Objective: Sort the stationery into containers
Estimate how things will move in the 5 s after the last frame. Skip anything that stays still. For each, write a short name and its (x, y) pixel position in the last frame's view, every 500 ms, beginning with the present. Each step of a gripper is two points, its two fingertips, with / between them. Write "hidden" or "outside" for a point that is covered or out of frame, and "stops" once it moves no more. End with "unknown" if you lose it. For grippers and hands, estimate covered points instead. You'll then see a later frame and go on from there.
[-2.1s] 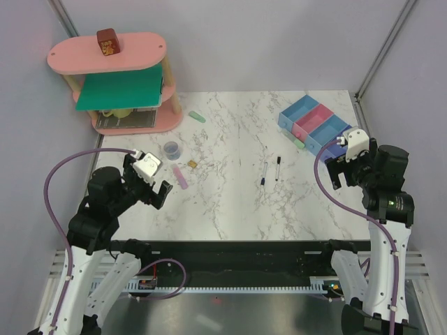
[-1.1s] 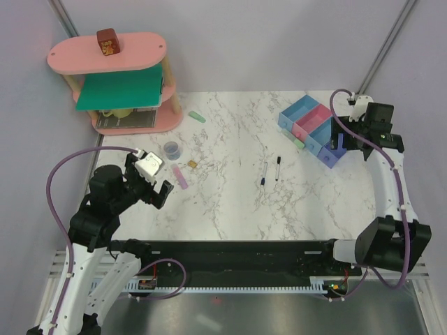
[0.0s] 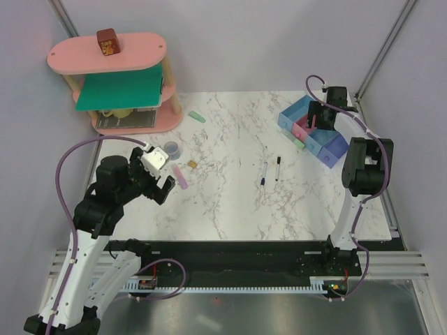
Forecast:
light blue bin: (298, 113) (293, 113) (276, 125) (259, 141) (245, 150) (237, 148) (236, 143) (238, 137) stops
pink bin: (312, 123) (307, 124) (293, 133) (277, 145) (264, 151) (256, 148) (256, 140) (257, 135) stops
light blue bin: (326, 135) (321, 135) (309, 141) (296, 151) (283, 153) (275, 148) (274, 139) (276, 135) stops
purple bin: (339, 147) (335, 147) (326, 149) (315, 155) (302, 154) (294, 148) (293, 137) (294, 133) stops
long green highlighter: (293, 139) (292, 140) (280, 153) (270, 168) (267, 179) stops
blue-capped white marker: (264, 174) (264, 174) (263, 176) (263, 181) (263, 193) stops
black-capped white marker: (278, 168) (278, 168) (277, 172) (276, 179) (276, 185) stops
robot's left gripper: (154, 165)/(174, 183) (156, 163)/(175, 181) (155, 160)/(175, 179) (154, 159)/(174, 178) (154, 159)/(174, 179) (156, 158)/(175, 178) (158, 158)/(177, 177) (160, 157)/(178, 176) (182, 136)/(188, 162) (207, 102)/(202, 125) (210, 102)/(207, 122)
robot's right gripper: (309, 126)/(327, 128) (305, 128)/(317, 128) (295, 139)/(305, 138) (278, 152)/(287, 149) (268, 158)/(276, 154) (257, 139)/(266, 135) (256, 128)/(265, 124) (258, 124)/(270, 120) (269, 121)/(289, 113) (290, 133)/(312, 123) (303, 130)/(326, 122)

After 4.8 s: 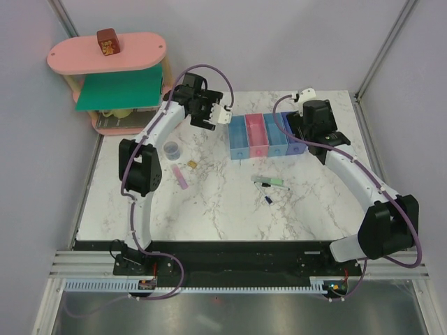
robot's left gripper: (211, 100)/(207, 121) (205, 94)/(205, 114) (197, 94)/(198, 112) (191, 109)/(191, 128) (190, 120)/(192, 139) (190, 120)/(189, 140) (188, 130)/(184, 148) (184, 136)/(181, 146) (184, 142)/(184, 142) (186, 145)/(186, 145) (199, 144)/(199, 144)
robot's right gripper: (302, 128)/(325, 120) (304, 132)/(327, 125) (304, 134)/(327, 128) (303, 136)/(326, 130) (302, 135)/(325, 129) (302, 135)/(325, 129) (302, 136)/(325, 130) (302, 136)/(325, 130) (301, 135)/(324, 129) (293, 144)/(314, 134) (296, 143)/(317, 133)

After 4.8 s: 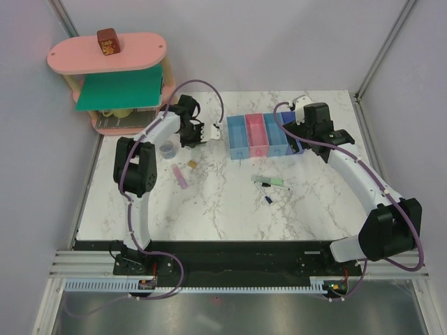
light blue bin: (238, 137) (238, 137) (238, 137) (238, 137) (237, 137) (233, 137) stops
short green highlighter: hidden (217, 126) (234, 128) (243, 129) (236, 140) (232, 139) (228, 138) stops
robot's left gripper: (194, 146)/(194, 146) (214, 127)/(214, 127) (238, 122)/(238, 122) (240, 131)/(241, 131) (234, 136)/(236, 140) (226, 134)/(229, 139) (221, 128)/(223, 133) (224, 117)/(226, 122) (233, 117)/(235, 122) (233, 121)/(235, 125) (240, 127)/(242, 131)

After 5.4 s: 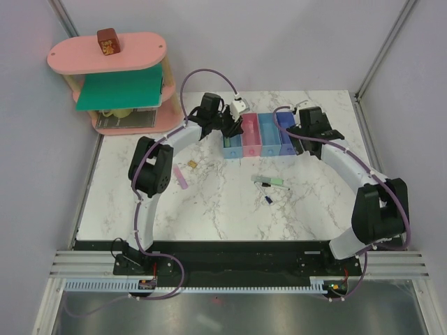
light blue bin: (232, 136) (231, 136) (225, 135) (219, 134) (219, 134) (219, 134) (219, 134) (219, 134) (217, 134) stops
pink bin: (251, 135) (250, 135) (244, 134) (238, 134) (237, 134) (237, 134) (237, 134) (237, 134) (236, 134) stops
light blue bin: (270, 134) (268, 134) (262, 135) (257, 135) (256, 135) (256, 135) (256, 135) (256, 135) (255, 135) stops
purple bin: (288, 133) (287, 134) (281, 135) (276, 135) (276, 135) (276, 135) (276, 135) (276, 135) (274, 135) stops
short green highlighter: (228, 140) (226, 139) (221, 138) (216, 137) (215, 136) (215, 136) (215, 136) hidden hidden (211, 137) (212, 137)
small tan eraser: (192, 164) (192, 164) (192, 164) (192, 164) (192, 164) hidden hidden hidden hidden hidden (219, 135)
robot's left gripper: (241, 128)/(243, 132) (237, 124)/(240, 128) (210, 130)/(213, 134) (191, 146)/(194, 150) (190, 154)/(191, 160) (190, 161)/(190, 169) (194, 160)/(194, 163) (196, 163)/(196, 163) (213, 124)/(213, 124) (222, 124)/(222, 125) (219, 123)/(221, 132)
robot's right gripper: (303, 146)/(325, 137) (309, 135)/(330, 129) (301, 131)/(321, 124) (293, 131)/(312, 124) (293, 131)/(312, 124) (293, 131)/(312, 124) (293, 131)/(312, 124) (291, 129)/(310, 122) (287, 127)/(306, 119) stops

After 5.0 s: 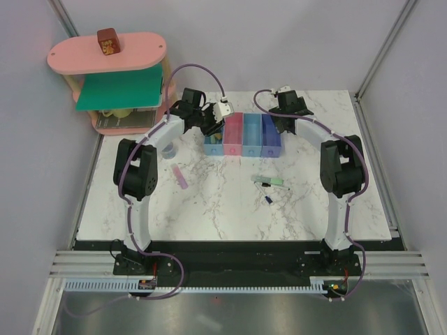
clear round paperclip jar: (167, 149) (167, 149) (167, 149) (167, 149) (167, 149) (167, 149) (168, 149) (171, 142) (197, 131) hidden hidden
robot's left gripper: (219, 123)/(221, 131) (215, 132)/(218, 141) (215, 137)/(217, 145) (196, 117)/(203, 127) (159, 130)/(176, 143) (160, 139)/(177, 150) (161, 146)/(174, 154) (164, 146)/(175, 153) (191, 121)/(201, 132) (214, 115)/(221, 127) (220, 117)/(226, 129)
robot's right gripper: (285, 127)/(304, 119) (285, 125)/(304, 117) (288, 122)/(309, 113) (297, 144)/(317, 130) (300, 156)/(319, 140) (299, 159)/(318, 143) (300, 160)/(319, 144) (299, 160)/(318, 145) (291, 181)/(305, 164) (279, 189)/(290, 170) (272, 200)/(280, 182)

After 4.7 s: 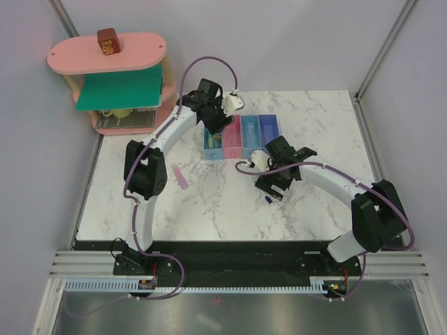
blue-capped white marker: (264, 194) (264, 194) hidden hidden hidden hidden hidden hidden (253, 137) stops
robot's left gripper: (215, 119)/(221, 131) (227, 118)/(233, 131) (228, 123)/(232, 136) (227, 123)/(232, 136) (220, 121)/(227, 139) (209, 114)/(219, 135) (188, 166)/(193, 187) (183, 160)/(185, 182) (179, 160)/(176, 181) (186, 162)/(180, 181) (185, 174)/(182, 181)
robot's right gripper: (274, 196)/(283, 177) (271, 203)/(278, 185) (267, 204)/(274, 189) (266, 202)/(270, 194) (267, 200)/(268, 199) (268, 185)/(269, 184) (250, 148)/(251, 147) (254, 133)/(255, 132) (249, 136)/(259, 129) (254, 124)/(266, 116) (272, 122)/(286, 114)

